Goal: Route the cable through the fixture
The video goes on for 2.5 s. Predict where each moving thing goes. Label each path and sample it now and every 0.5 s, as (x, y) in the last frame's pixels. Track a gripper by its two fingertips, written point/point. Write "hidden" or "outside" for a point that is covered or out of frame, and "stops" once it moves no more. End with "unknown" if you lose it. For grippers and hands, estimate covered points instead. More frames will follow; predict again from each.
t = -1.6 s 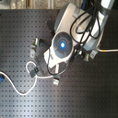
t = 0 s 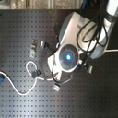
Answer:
robot's right gripper: (65, 58)/(66, 57) (65, 53)/(65, 53) (67, 53)/(67, 52) (67, 52)/(67, 52) (64, 52)/(65, 51) (62, 51)/(63, 50)

